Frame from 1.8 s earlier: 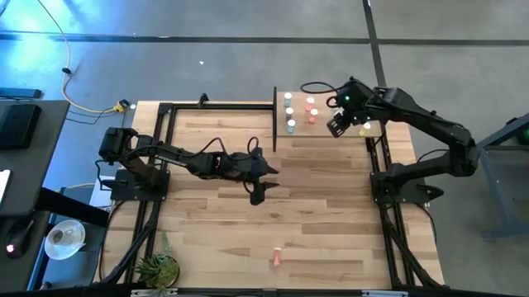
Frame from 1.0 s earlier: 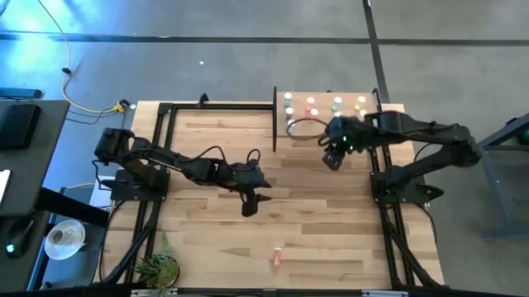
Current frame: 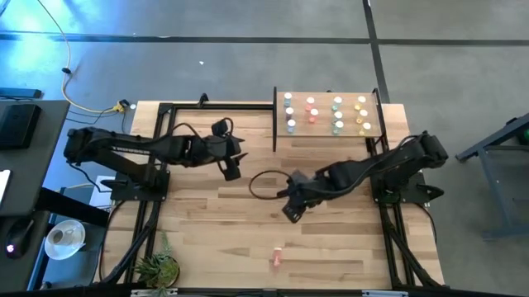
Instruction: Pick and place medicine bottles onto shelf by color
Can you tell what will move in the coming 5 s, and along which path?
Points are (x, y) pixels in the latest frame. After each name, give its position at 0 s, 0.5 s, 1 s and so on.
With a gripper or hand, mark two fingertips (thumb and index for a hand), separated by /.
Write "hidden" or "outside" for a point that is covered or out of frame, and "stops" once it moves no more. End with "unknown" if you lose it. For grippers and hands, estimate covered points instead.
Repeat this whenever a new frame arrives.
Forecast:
pink medicine bottle with white cap: (277, 257) (277, 257) (277, 257) (277, 257) hidden hidden hidden hidden hidden (271, 203) (283, 190)
robot's left gripper: (245, 142)/(248, 153) (235, 138)/(238, 149) (233, 138)/(236, 149) (227, 135)/(231, 146) (222, 131)/(226, 142) (222, 131)/(226, 142) (222, 131)/(226, 142) (223, 137)/(226, 149) (223, 153)/(224, 164) stops
robot's right gripper: (291, 206)/(296, 200) (270, 235)/(275, 230) (270, 242)/(277, 236) (270, 249)/(279, 245) (273, 251)/(282, 248) (274, 250)/(283, 248) (275, 252)/(282, 250) (275, 253)/(280, 251) (265, 230)/(271, 227) (267, 206)/(272, 202) (267, 188)/(272, 184)

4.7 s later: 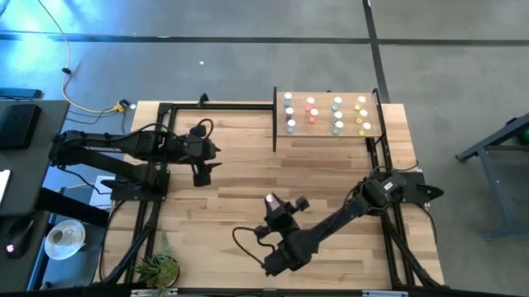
pink medicine bottle with white cap: (271, 203) (291, 182) (312, 160) (323, 145) (321, 137) (319, 129) (317, 125) stops
robot's left gripper: (220, 151)/(221, 163) (220, 152)/(221, 163) (223, 150)/(224, 162) (228, 131)/(232, 143) (216, 97)/(224, 107) (212, 91)/(220, 100) stops
robot's right gripper: (267, 198)/(272, 195) (270, 179)/(276, 175) (309, 148)/(315, 145) (320, 142)/(326, 140) (320, 128)/(326, 127) (318, 118)/(324, 117) (314, 118)/(320, 117) (313, 120)/(318, 119) stops

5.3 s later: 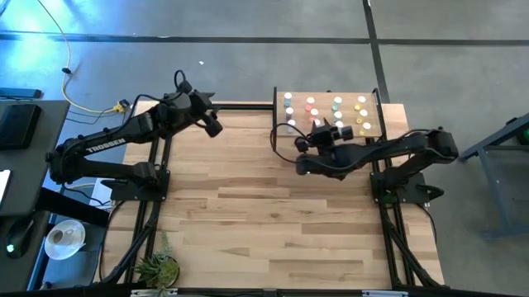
robot's left gripper: (214, 93)/(222, 103) (222, 111)/(228, 121) (220, 133)/(224, 143) (216, 147)/(219, 157) (214, 151)/(217, 161) (215, 155)/(218, 165) stops
robot's right gripper: (314, 121)/(322, 118) (327, 121)/(336, 117) (333, 132)/(341, 128) (333, 143)/(341, 138) (330, 154)/(336, 149) (327, 189)/(326, 179) (335, 183)/(335, 174) (334, 188)/(333, 179) stops

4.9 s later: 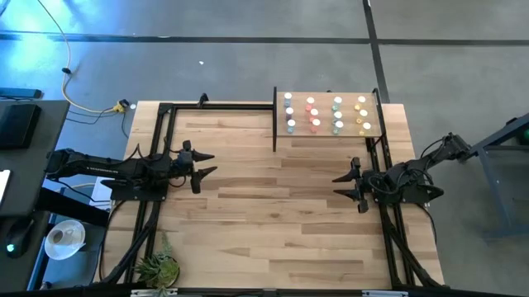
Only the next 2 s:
human hand: outside outside outside (0, 261)/(5, 247) (0, 248)/(8, 235)

